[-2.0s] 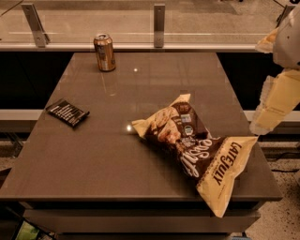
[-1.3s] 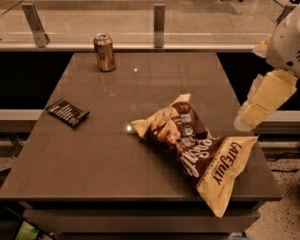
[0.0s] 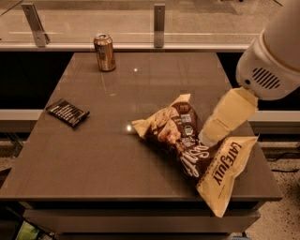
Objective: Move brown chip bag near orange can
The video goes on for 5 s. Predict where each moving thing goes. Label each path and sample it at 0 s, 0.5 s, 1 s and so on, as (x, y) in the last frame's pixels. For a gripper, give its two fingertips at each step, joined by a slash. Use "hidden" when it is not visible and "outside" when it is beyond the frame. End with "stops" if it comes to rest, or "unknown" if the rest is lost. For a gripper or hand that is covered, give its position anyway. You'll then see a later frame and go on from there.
robot gripper with yellow fingers: (204, 141)/(245, 71) (186, 144)/(238, 84) (167, 148)/(231, 96) (161, 154)/(228, 107) (154, 161)/(225, 117) (157, 166)/(223, 126) (163, 167)/(217, 131) (175, 160)/(205, 135) (181, 156)/(199, 138) (184, 155)/(196, 140) (184, 155)/(196, 140)

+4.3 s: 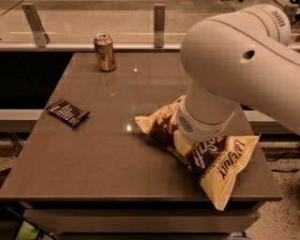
brown chip bag: (197, 146) (197, 146) (196, 133) (194, 113) (192, 96) (189, 81) (184, 67) (181, 60) (179, 59) (175, 61) (170, 64)
robot gripper with yellow fingers: (184, 155)/(196, 140) (184, 155)/(196, 140) (185, 141)/(197, 127) (186, 120)/(198, 107) (186, 102)/(197, 90) (184, 87)/(195, 75) (180, 73)/(191, 62) (179, 66)/(189, 56) (177, 64)/(187, 54) (173, 66)/(182, 56) (168, 68)/(176, 60)

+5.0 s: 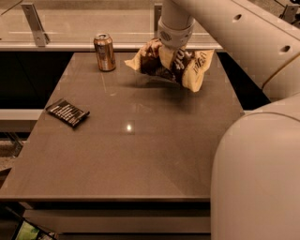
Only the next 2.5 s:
brown chip bag: (170, 64) (163, 65) (154, 65) (150, 65) stops
robot gripper with yellow fingers: (168, 68)/(176, 60) (160, 69)/(168, 61) (152, 70)/(159, 61) (149, 70)/(156, 61) (148, 71)/(155, 63) (148, 72)/(155, 63)

